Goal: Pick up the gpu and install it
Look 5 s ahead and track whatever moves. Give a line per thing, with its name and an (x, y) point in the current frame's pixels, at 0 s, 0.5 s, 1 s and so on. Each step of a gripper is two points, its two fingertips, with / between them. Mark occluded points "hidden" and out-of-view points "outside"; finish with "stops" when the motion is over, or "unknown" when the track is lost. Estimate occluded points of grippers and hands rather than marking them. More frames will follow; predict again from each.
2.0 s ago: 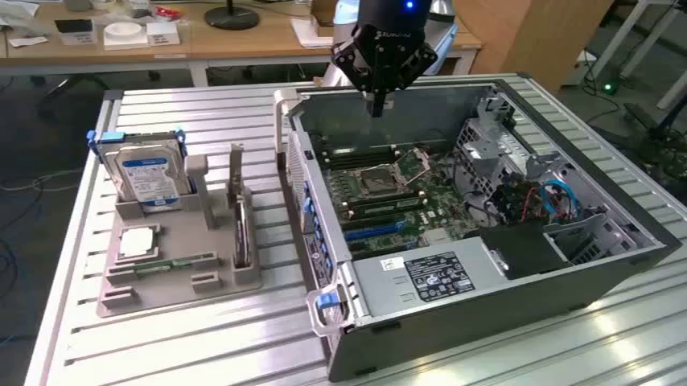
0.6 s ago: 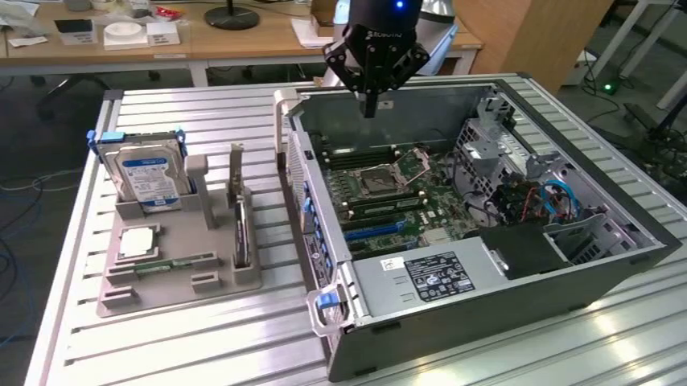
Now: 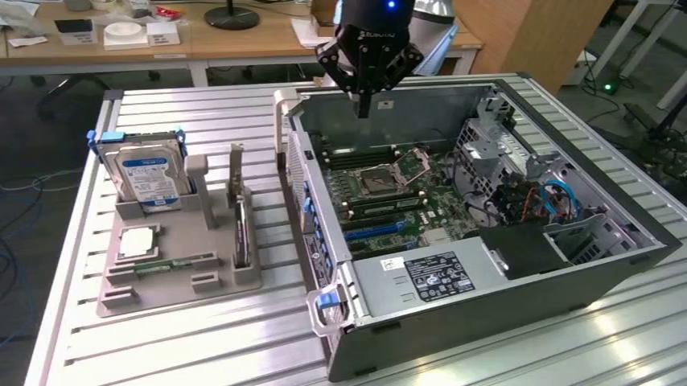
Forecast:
gripper: (361, 114)/(361, 114) (356, 115)/(356, 115) (351, 115)/(351, 115) (347, 115)/(346, 115) (342, 116)/(342, 116) (338, 116)/(337, 116) (333, 117)/(333, 117) (329, 117)/(328, 117) (324, 117)/(323, 117) (319, 118)/(318, 118) (314, 118)/(313, 118)

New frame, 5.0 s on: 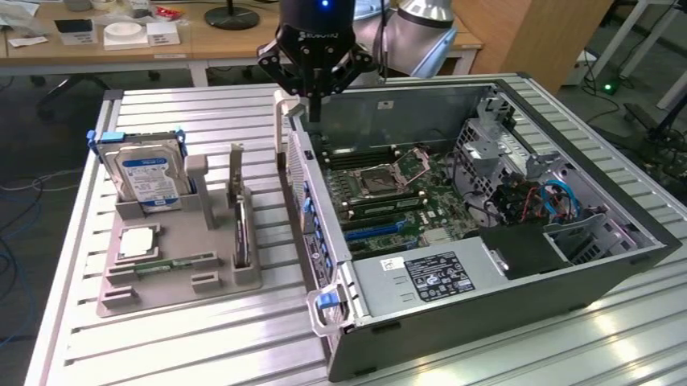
gripper: (314, 118)/(313, 118) (309, 119)/(308, 119) (303, 119)/(303, 119) (298, 120)/(298, 120) (293, 120)/(293, 120) (288, 121)/(287, 121) (282, 121)/(282, 121) (276, 122)/(275, 122) (268, 122)/(268, 122) (260, 123)/(260, 123) (253, 124)/(253, 124)

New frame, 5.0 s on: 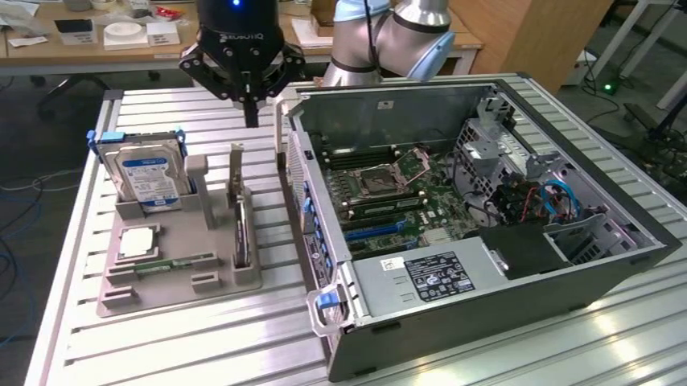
gripper: (253, 124)/(253, 124) (245, 124)/(244, 124) (234, 125)/(233, 125) (222, 126)/(221, 126) (218, 127)/(218, 127) (218, 127)/(218, 127) (218, 127)/(218, 127) (224, 127)/(212, 127) (231, 126)/(205, 127) (238, 125)/(196, 128) (237, 129)/(194, 132)

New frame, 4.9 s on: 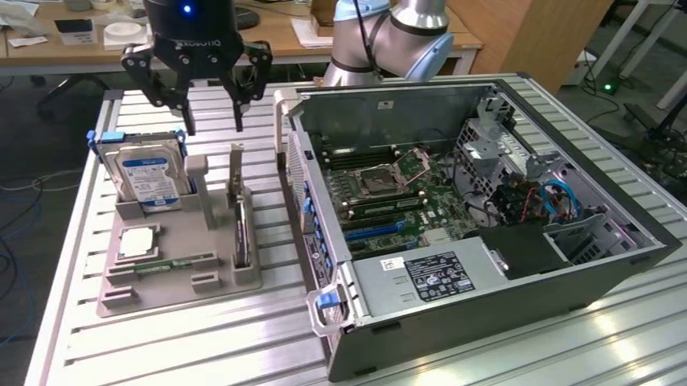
gripper: (237, 127)/(194, 131) (239, 137)/(195, 140) (243, 143)/(201, 146) (245, 149)/(203, 152) (246, 154)/(205, 158) (248, 159)/(202, 163) (251, 163)/(200, 168) (252, 168)/(202, 173) (253, 173)/(203, 178) (253, 177)/(205, 182) (254, 180)/(207, 185)

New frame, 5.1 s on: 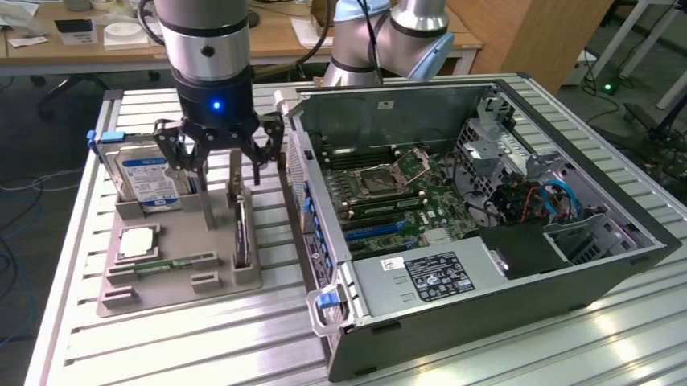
gripper: (255, 181)/(207, 186) (255, 186)/(208, 191) (256, 192)/(209, 197) (256, 196)/(210, 202) (257, 201)/(212, 206) (257, 205)/(213, 210) (258, 210)/(214, 214) (259, 214)/(215, 217) (259, 218)/(216, 221) (260, 222)/(217, 225) (260, 225)/(217, 228)

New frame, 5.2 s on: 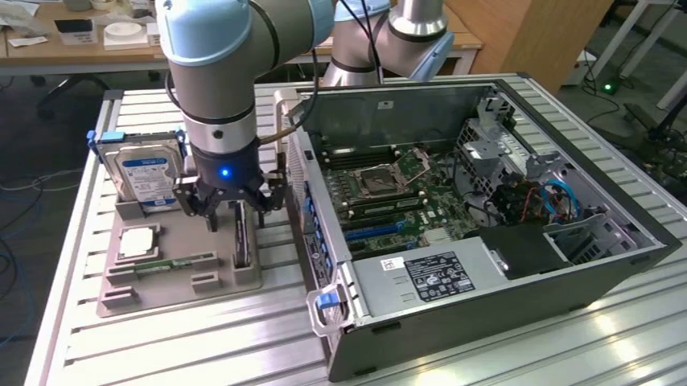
gripper: (260, 225)/(217, 228) (260, 225)/(217, 228) (256, 226)/(222, 228) (253, 227)/(228, 229) (253, 227)/(228, 229) (250, 227)/(231, 229) (247, 228)/(234, 229) (247, 228)/(234, 229) (247, 228)/(234, 229) (247, 227)/(234, 227) (246, 221)/(233, 222)

